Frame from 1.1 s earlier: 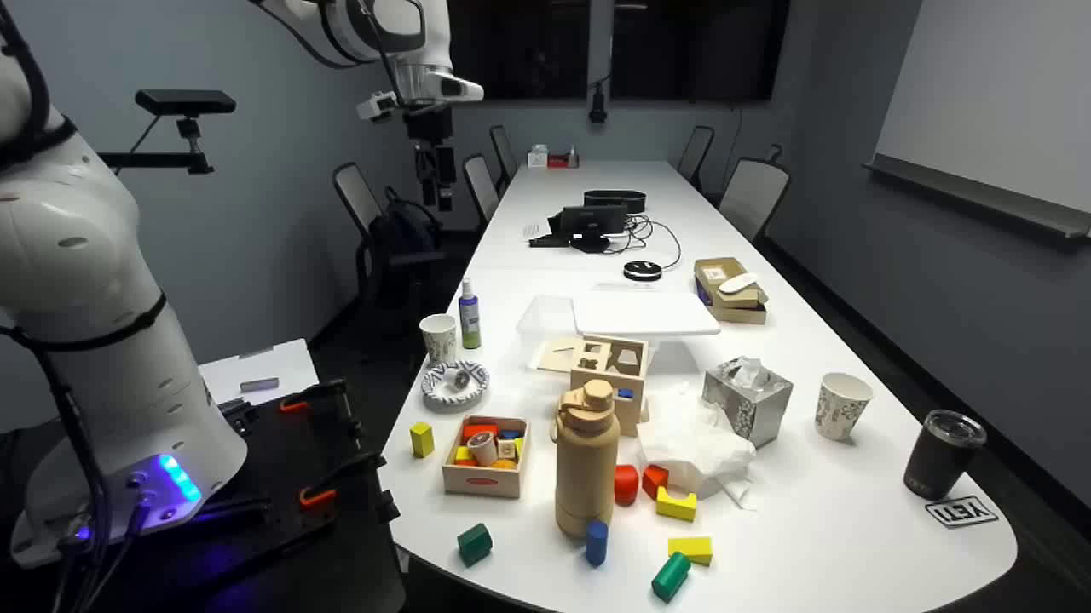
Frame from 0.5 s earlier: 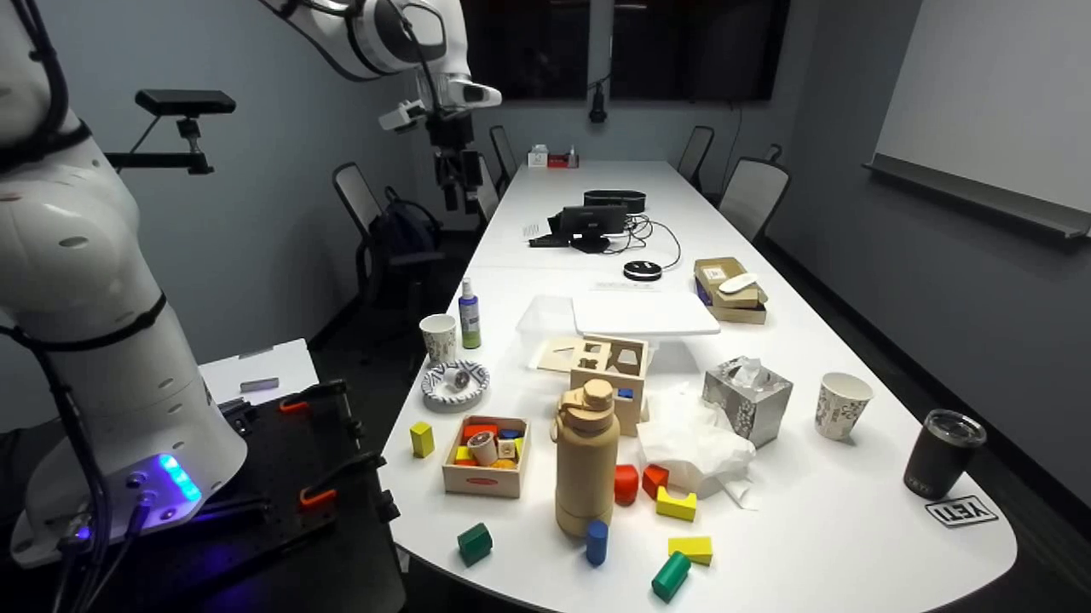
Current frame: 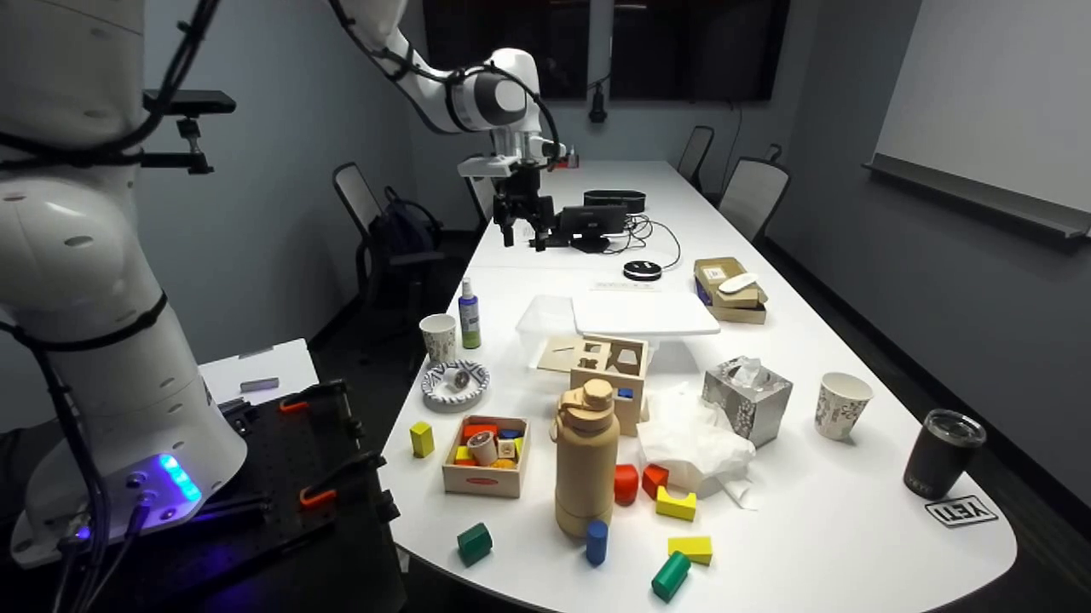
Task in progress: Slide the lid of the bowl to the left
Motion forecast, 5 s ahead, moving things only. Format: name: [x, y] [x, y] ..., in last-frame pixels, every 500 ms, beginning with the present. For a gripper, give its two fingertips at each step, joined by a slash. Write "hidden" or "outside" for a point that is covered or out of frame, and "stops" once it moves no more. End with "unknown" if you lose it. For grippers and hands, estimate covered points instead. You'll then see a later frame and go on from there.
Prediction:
white plastic lid: [644, 313] [644, 313] [644, 313] [644, 313] [640, 313] [635, 313] [629, 313] [619, 313] [610, 314] [604, 315] [598, 317]
gripper: [540, 250]/[511, 245] [571, 277]/[536, 271] [586, 293]/[550, 288] [594, 312]/[559, 307] [587, 320]/[553, 315] [579, 319]/[545, 314] [572, 325]/[538, 319] [558, 327]/[524, 318] [549, 326]/[515, 316] [542, 326]/[509, 315] [534, 324]/[501, 312]

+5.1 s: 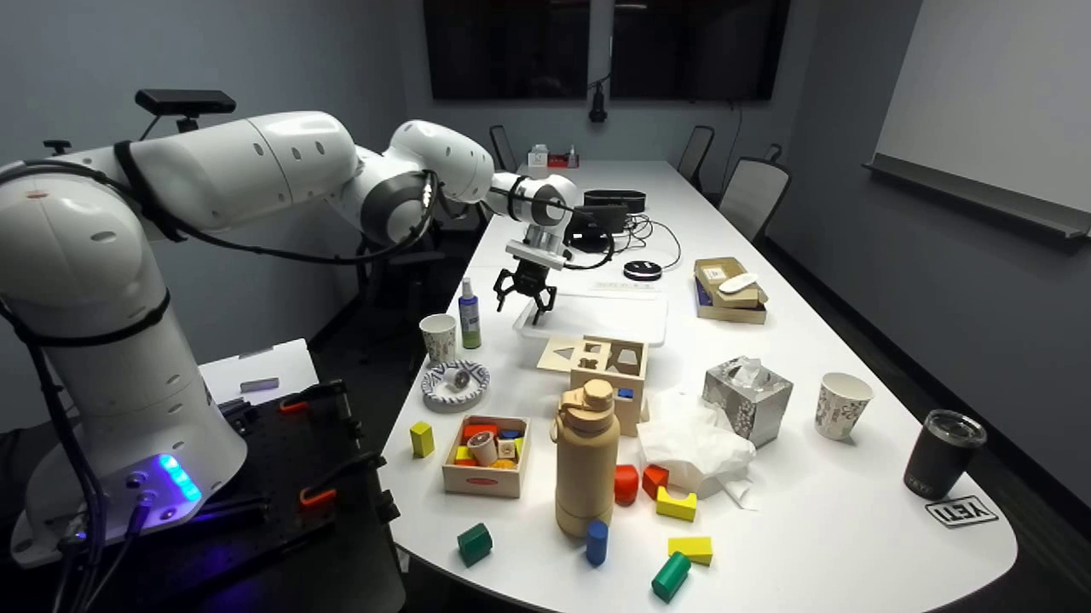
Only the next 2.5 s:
gripper: [533, 323]/[501, 312] [530, 316]/[498, 304] [529, 314]/[497, 302] [527, 314]/[495, 301] [522, 312]/[490, 299] [529, 291]/[497, 282]

